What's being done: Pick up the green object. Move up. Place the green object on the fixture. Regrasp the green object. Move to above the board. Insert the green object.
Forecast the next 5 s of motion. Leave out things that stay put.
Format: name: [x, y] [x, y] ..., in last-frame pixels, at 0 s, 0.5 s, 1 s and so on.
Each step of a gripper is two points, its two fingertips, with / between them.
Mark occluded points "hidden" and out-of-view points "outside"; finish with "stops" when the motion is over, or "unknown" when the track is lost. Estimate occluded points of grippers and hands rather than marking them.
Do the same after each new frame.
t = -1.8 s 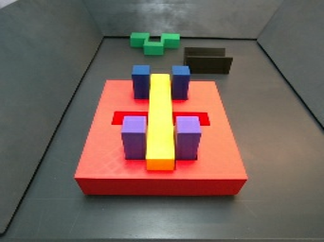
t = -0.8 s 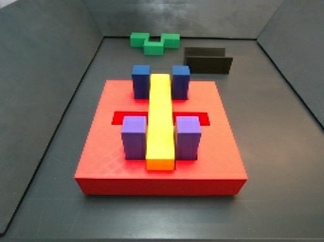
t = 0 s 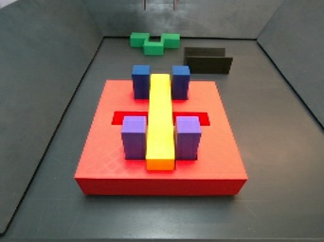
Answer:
gripper: [174, 8]/[145, 8] [173, 22]/[145, 22] [172, 25]/[145, 25] [172, 26]/[145, 26] [170, 31]/[144, 30] [169, 38]/[142, 37] [166, 44]/[140, 44] [165, 50]/[140, 50] [159, 51]/[147, 50] [158, 52]/[146, 51] [156, 52]/[144, 51]

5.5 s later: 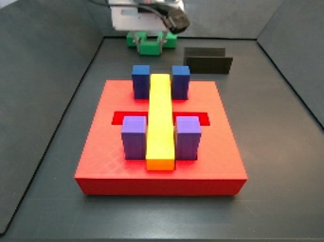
green U-shaped block: [151, 43] [153, 27] [159, 17] [174, 7] [184, 2] [196, 0] [208, 0] [216, 0] [217, 0] [223, 0] [227, 1]
gripper: [156, 49]/[144, 48] [158, 34]/[146, 35] [164, 22]/[152, 24] [181, 10]/[168, 12] [191, 5]/[178, 6] outside outside outside outside outside outside

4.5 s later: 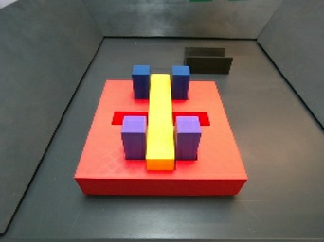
green U-shaped block: [223, 0] [227, 1] [226, 24] [222, 37] [217, 40] [217, 46] [218, 48] [217, 50] stops
gripper: outside outside [239, 20]/[223, 20] [237, 34]/[222, 33] [229, 37]/[214, 36] [231, 44]/[216, 44] [231, 44]/[217, 44] [239, 45]/[206, 45] [245, 35]/[210, 35] [256, 13]/[218, 14] [257, 21]/[219, 20]

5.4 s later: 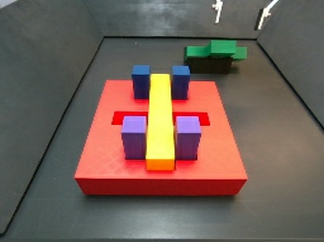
gripper: [257, 27]/[218, 22] [256, 34]/[217, 24] [256, 39]/[216, 26] [254, 36]/[214, 28] [253, 34]/[214, 29] [242, 32]/[207, 26] [240, 33]/[207, 30] [244, 34]/[210, 36] [247, 39]/[210, 43] [248, 34]/[213, 36] [247, 35]/[213, 36]

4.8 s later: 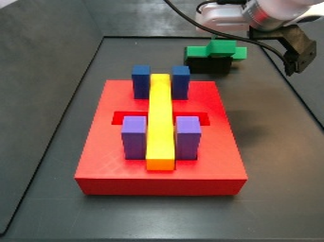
green U-shaped block: [217, 51] [217, 51] [217, 51] [217, 51] [217, 51] [217, 51] [217, 51] [217, 51] [216, 47] [216, 43] [216, 40]
gripper: [248, 33]/[214, 34] [244, 38]/[211, 39] [239, 46]/[207, 47] [236, 50]/[205, 51] [236, 52]/[205, 53] [235, 50]/[205, 51] [233, 52]/[203, 51] [225, 51]/[212, 51] [226, 51]/[212, 51] [224, 51]/[211, 51] [232, 15]/[217, 15]

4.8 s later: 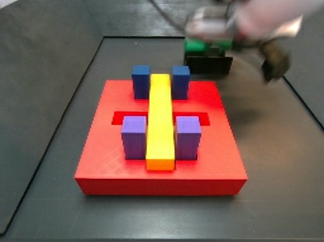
green U-shaped block: [216, 40] hidden hidden hidden hidden hidden [188, 0] [202, 0] [197, 25] [180, 53] [167, 68]
gripper: [226, 42]/[212, 42] outside outside outside outside outside outside outside [214, 8]/[183, 10] [193, 46]/[165, 48] [172, 62]/[145, 62]

